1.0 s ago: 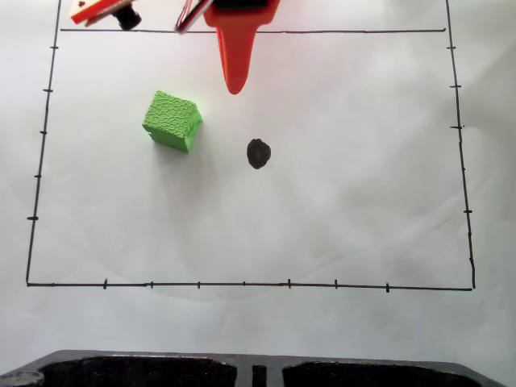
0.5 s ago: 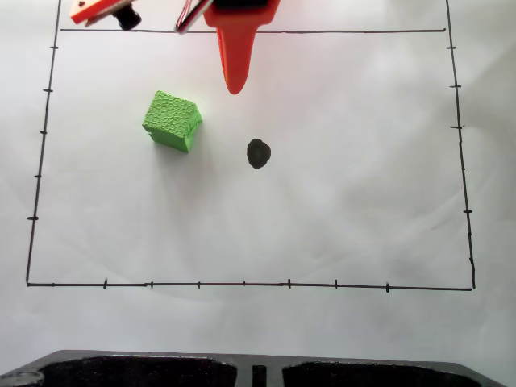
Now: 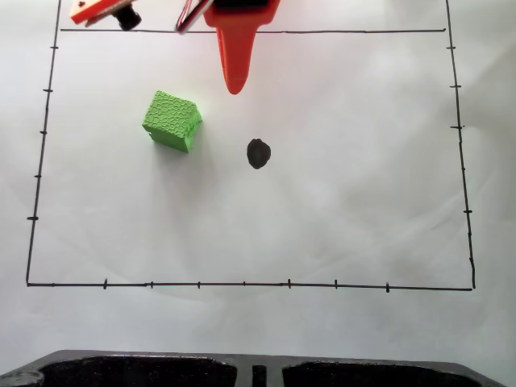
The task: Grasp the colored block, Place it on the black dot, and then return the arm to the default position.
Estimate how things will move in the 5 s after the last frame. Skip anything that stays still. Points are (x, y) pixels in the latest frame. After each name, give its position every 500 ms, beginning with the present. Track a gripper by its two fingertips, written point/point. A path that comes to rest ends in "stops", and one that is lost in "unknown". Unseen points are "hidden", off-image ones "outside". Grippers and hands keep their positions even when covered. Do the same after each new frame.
green textured block: (173, 121) (173, 121) (173, 121) (173, 121) (173, 121) (173, 121) (188, 127) (215, 138) (241, 149) (248, 153) (251, 155)
orange robot gripper: (235, 93)/(235, 87) (227, 83)/(227, 78) (195, 94)/(207, 70) (164, 105)/(186, 61) (147, 132)/(180, 70) (154, 157)/(183, 91) (179, 166)/(197, 107) (211, 171)/(220, 120) (243, 175)/(243, 134) (251, 179)/(249, 137) (252, 182)/(250, 138)

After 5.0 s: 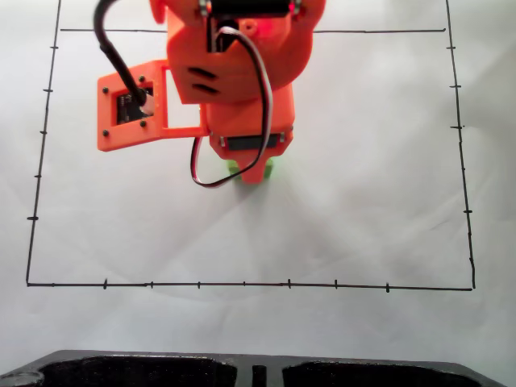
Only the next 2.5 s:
orange robot gripper: (252, 182)/(250, 138) (264, 200)/(245, 115) (286, 129)/(243, 46) (257, 84)/(232, 43) (241, 72)/(241, 65) (245, 80)/(245, 75)

